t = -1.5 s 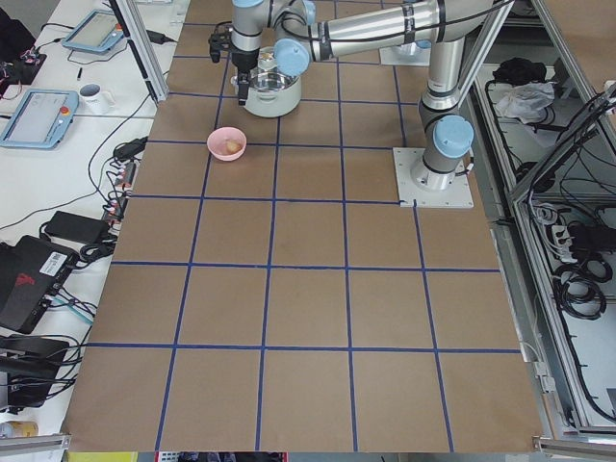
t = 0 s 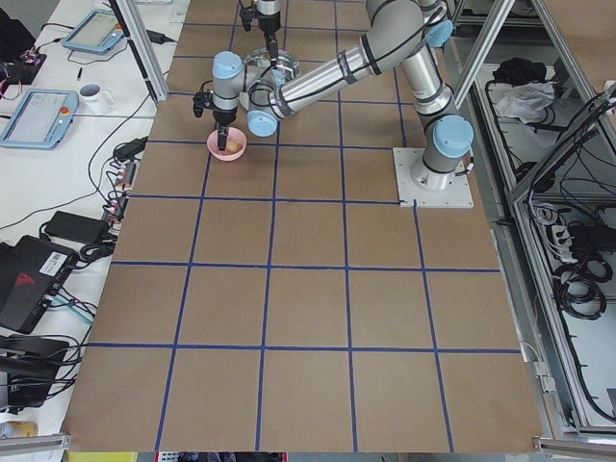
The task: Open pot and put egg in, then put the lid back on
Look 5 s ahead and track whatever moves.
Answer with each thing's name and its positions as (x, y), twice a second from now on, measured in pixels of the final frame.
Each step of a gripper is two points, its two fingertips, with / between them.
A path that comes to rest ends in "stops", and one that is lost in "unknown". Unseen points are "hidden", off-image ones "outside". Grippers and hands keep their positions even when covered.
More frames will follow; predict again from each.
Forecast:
brown egg: (232, 147) (232, 147) (232, 147) (232, 147) (232, 147) (232, 147) (232, 147) (232, 147) (232, 147) (231, 146) (232, 130)
robot's left gripper: (222, 150)/(224, 131) (222, 152)/(224, 134) (222, 152)/(224, 134) (224, 154)/(226, 135) (225, 155)/(227, 137) (226, 156)/(228, 142) (226, 155)/(228, 144) (228, 156)/(231, 143) (230, 157)/(233, 144) (229, 154)/(231, 145) (229, 142)/(231, 132)
robot's right gripper: (274, 66)/(270, 52) (273, 67)/(269, 54) (272, 68)/(269, 56) (272, 67)/(269, 58) (272, 59)/(270, 52) (273, 21)/(272, 15) outside outside outside stops

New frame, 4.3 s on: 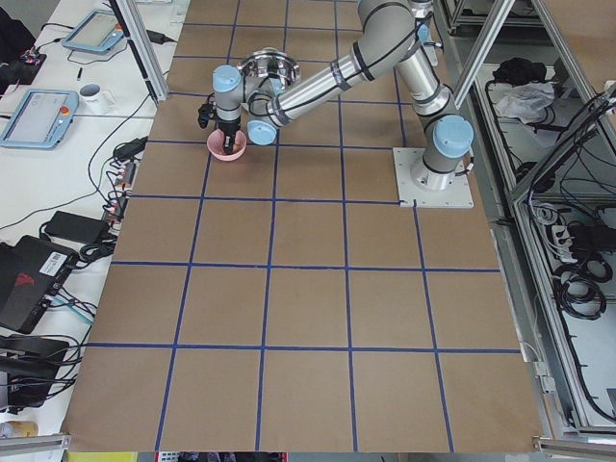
brown egg: (232, 147) (230, 143) (234, 114) (238, 96) (250, 89) (262, 82) (270, 78) (271, 80) stops
robot's left gripper: (230, 155)/(232, 145) (228, 150)/(230, 141) (233, 123)/(235, 113) (247, 84)/(248, 75) (262, 74)/(264, 65) (270, 84)/(272, 75) (270, 82)/(272, 70) (275, 68)/(278, 51) (302, 58)/(302, 40) (312, 61)/(311, 44) (309, 64)/(307, 46)
robot's right gripper: outside outside outside outside outside outside outside outside outside outside (280, 32)/(275, 25)

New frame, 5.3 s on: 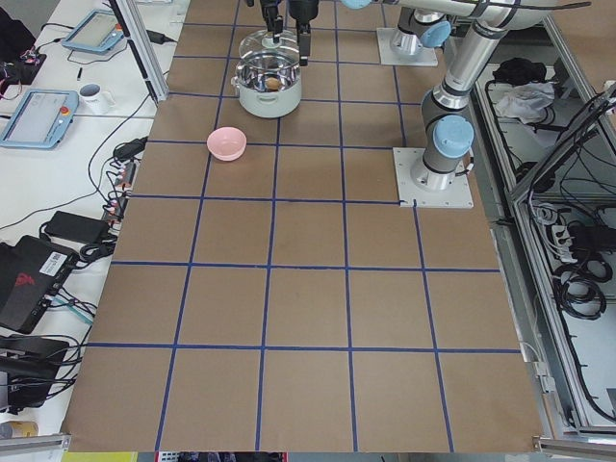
glass pot lid: (270, 49) (270, 56) (270, 62) (270, 68) stops
robot's right gripper: (278, 43)/(273, 37) (276, 56)/(271, 50) (277, 62)/(272, 56) (276, 62)/(272, 57) (276, 63)/(271, 57) (277, 64)/(271, 58) (275, 62)/(270, 56) (271, 63)/(266, 57) (272, 65)/(267, 59) (273, 65)/(268, 59) (274, 64)/(265, 54)

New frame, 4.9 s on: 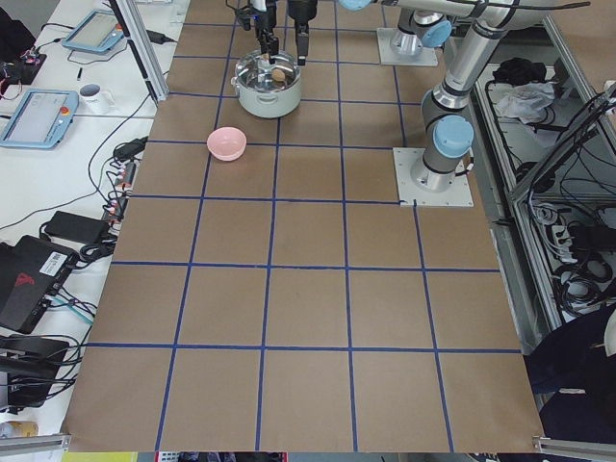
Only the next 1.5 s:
robot's right gripper: (273, 65)/(265, 55) (278, 45)/(269, 33) outside outside

